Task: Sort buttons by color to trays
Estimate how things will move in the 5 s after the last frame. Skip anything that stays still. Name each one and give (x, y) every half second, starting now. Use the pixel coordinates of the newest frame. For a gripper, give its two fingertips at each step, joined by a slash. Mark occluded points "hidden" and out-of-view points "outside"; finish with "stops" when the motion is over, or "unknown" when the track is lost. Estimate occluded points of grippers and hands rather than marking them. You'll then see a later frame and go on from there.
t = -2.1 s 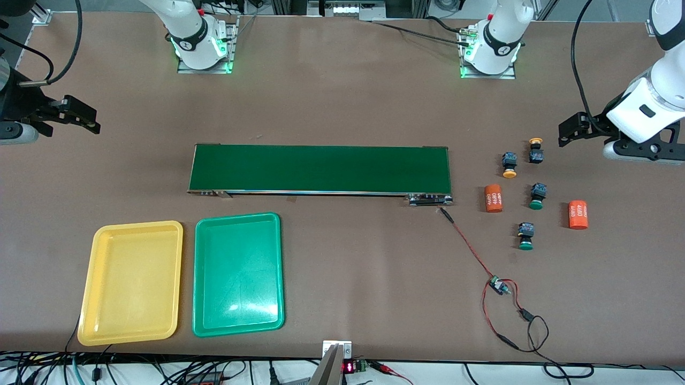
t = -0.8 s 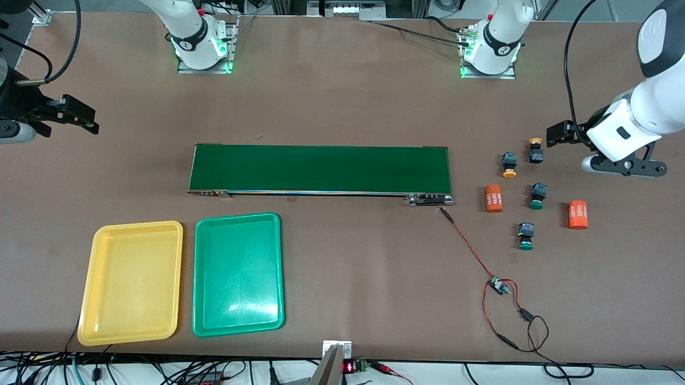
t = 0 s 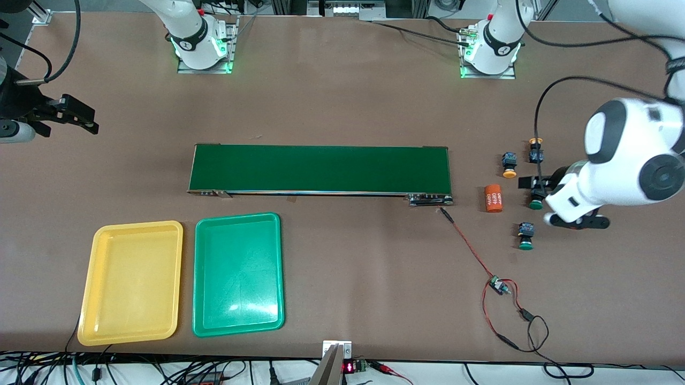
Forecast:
orange cylinder: (493, 198) (493, 198) (493, 198) (494, 194) (491, 183) hidden hidden (414, 165) (407, 162) (402, 164) (397, 167)
robot's left gripper: (522, 184)/(555, 186) (498, 195)/(527, 196) (486, 198)/(509, 199) (491, 202)/(505, 204) (467, 169)/(479, 178) (433, 165)/(440, 179) (424, 165)/(428, 181) (430, 158)/(441, 187) (477, 182)/(505, 205) (521, 226)/(554, 239) (521, 242)/(554, 245)

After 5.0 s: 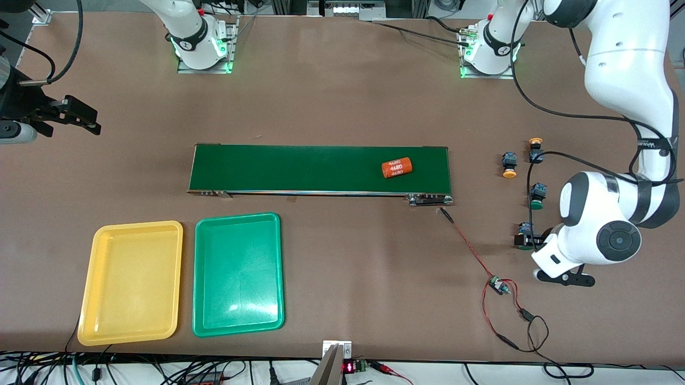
orange cylinder: (397, 167) (390, 168) (383, 168) (376, 168) (369, 168) (363, 167) (356, 167) (349, 167) (343, 167) (336, 167) (329, 167)
green push button: (526, 235) (526, 235) (514, 222) (500, 207) (478, 193) (451, 181) (425, 169) (416, 167) (409, 167) (402, 167) (395, 167)
robot's left gripper: (521, 241)/(554, 244) (517, 233)/(546, 234) (514, 229)/(528, 230) (504, 212)/(517, 214) (445, 173)/(458, 175) (421, 161)/(434, 162) (423, 163)/(453, 164) (499, 195)/(532, 195) (525, 204)/(556, 209) (526, 197)/(554, 201) (525, 193)/(546, 196)

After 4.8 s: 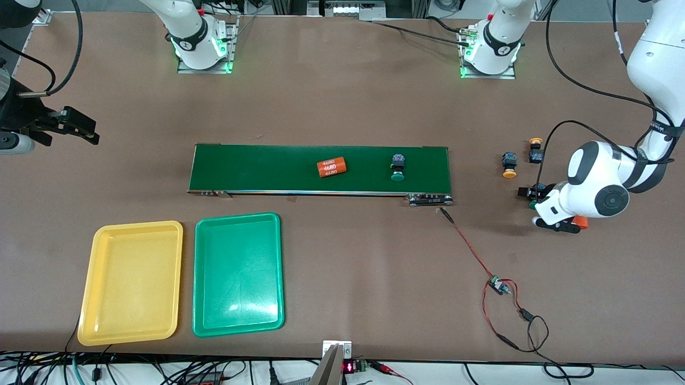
orange cylinder: (332, 167) (323, 167) (317, 167) (310, 167) (303, 167) (296, 167) (290, 167) (283, 167) (277, 167) (269, 167) (262, 167)
green push button: (397, 167) (390, 167) (383, 167) (376, 167) (370, 167) (364, 167) (356, 167) (349, 167) (343, 167) (336, 167) (329, 166)
green push button: (537, 196) (536, 197) (521, 192) (464, 182) (428, 174) (415, 172) (410, 172) (404, 172) (397, 172) (390, 172) (383, 172)
robot's left gripper: (522, 193)/(548, 197) (530, 195)/(542, 196) (520, 191)/(533, 193) (457, 180)/(470, 182) (420, 172)/(433, 173) (411, 168)/(438, 168) (441, 179)/(473, 176) (477, 191)/(510, 189) (506, 192)/(538, 193) (500, 172)/(529, 174) (494, 160)/(521, 162)
robot's right gripper: (52, 142)/(95, 141) (52, 142)/(95, 141) (51, 143)/(95, 142) (52, 143)/(95, 142) (54, 144)/(97, 143) (56, 145)/(99, 144) (71, 152)/(113, 150) (88, 154)/(128, 150) (201, 158)/(236, 153) (269, 170)/(301, 165) (304, 163)/(334, 165)

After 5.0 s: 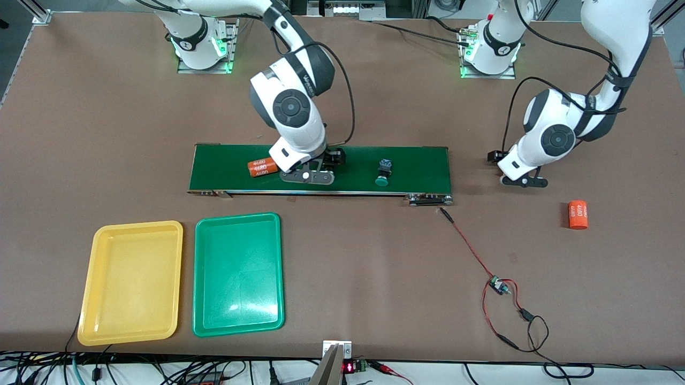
orange cylinder: (262, 167) (256, 167) (248, 167) (241, 167) hidden hidden hidden hidden hidden (198, 169) (190, 169)
green push button: (329, 166) hidden hidden hidden hidden hidden hidden hidden hidden (227, 252) (227, 252)
green push button: (383, 172) (377, 172) (369, 172) (362, 172) (354, 172) (347, 172) (339, 172) (332, 172) (325, 172) (318, 172) hidden
yellow push button: hidden hidden hidden hidden hidden (419, 170) (412, 170) (405, 170) (396, 170) (389, 170) (383, 170)
robot's left gripper: (494, 160)/(522, 162) (494, 159)/(511, 160) (506, 166)/(520, 167) (453, 163)/(465, 165) (420, 162)/(432, 164) (418, 167)/(440, 172) (492, 188)/(523, 189) (550, 204)/(586, 208) (565, 210)/(596, 217) (564, 213)/(587, 219) (570, 214)/(585, 218)
robot's right gripper: (303, 163)/(333, 165) (308, 167)/(335, 170) (316, 170)/(325, 172) (314, 183)/(325, 185) (256, 222)/(267, 223) (231, 244)/(242, 243) (219, 256)/(230, 254) (211, 258)/(234, 253) (223, 243)/(254, 241) (269, 196)/(300, 199) (296, 170)/(326, 175)

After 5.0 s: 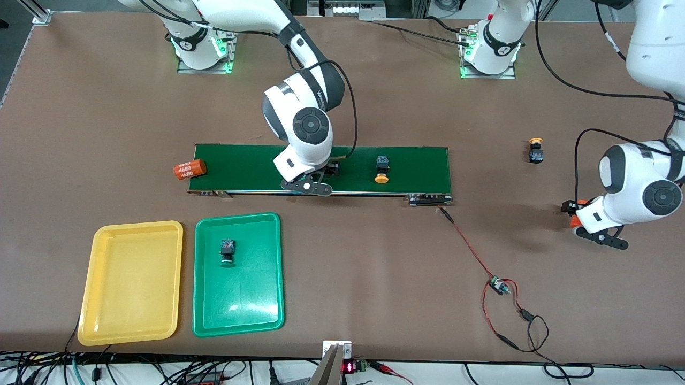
orange cylinder: (189, 169) (160, 185) stops
yellow push button: (382, 170) (375, 170) (369, 170) (361, 169) (355, 169) (348, 169) (341, 169) (334, 169) (328, 169) (321, 169) (314, 169)
orange cylinder: (578, 213) (546, 204) (486, 192) (443, 182) (417, 171) hidden hidden (413, 166) (406, 164) (400, 163) (392, 163)
robot's left gripper: (570, 213)/(585, 218) (530, 202)/(544, 206) (471, 191)/(485, 193) (425, 182)/(439, 181) (408, 170)/(421, 174) (420, 171)/(428, 182) (420, 164)/(423, 178) (416, 155)/(419, 183) (433, 151)/(443, 180) (469, 166)/(498, 184) (529, 175)/(561, 181)
robot's right gripper: (296, 170)/(326, 175) (291, 175)/(317, 180) (297, 179)/(307, 181) (280, 199)/(291, 202) (248, 234)/(259, 236) (252, 250)/(262, 251) (239, 246)/(268, 248) (241, 215)/(273, 217) (274, 177)/(305, 181) (295, 160)/(325, 167) (294, 165)/(322, 172)

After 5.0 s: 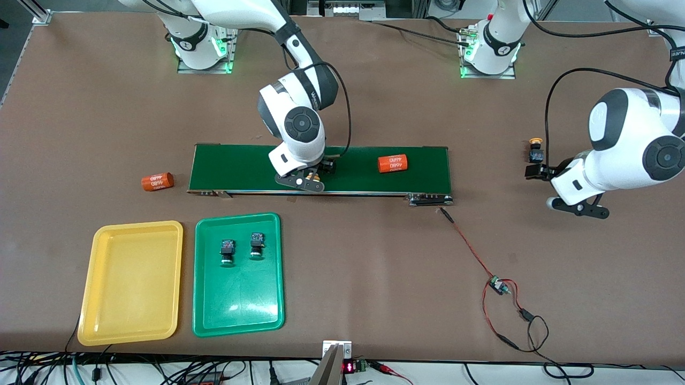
yellow push button: (315, 169) (311, 170) (301, 179) (267, 204) (220, 220) (191, 228) (174, 235) (162, 241) (155, 246) stops
orange cylinder: (393, 163) (386, 163) (378, 163) (371, 163) (364, 163) (356, 163) (349, 163) (342, 163) (334, 163) (327, 163) (320, 163)
yellow push button: (535, 151) (535, 151) (535, 151) (535, 151) (537, 151) (483, 162) (446, 167) (425, 170) (417, 171) (409, 171) (402, 171)
robot's left gripper: (528, 176)/(560, 182) (527, 156)/(555, 159) (525, 149)/(552, 153) (523, 151)/(545, 155) (533, 154)/(545, 156) (478, 165)/(490, 168) (432, 174)/(443, 175) (419, 172)/(438, 175) (446, 174)/(476, 181) (522, 164)/(561, 168) (561, 146)/(602, 147)
robot's right gripper: (294, 165)/(322, 172) (300, 169)/(316, 173) (305, 175)/(318, 179) (261, 202)/(274, 206) (212, 221)/(226, 222) (185, 229)/(199, 228) (174, 235)/(188, 233) (148, 249)/(162, 246) (145, 249)/(159, 245) (139, 247)/(169, 242) (128, 229)/(161, 221)

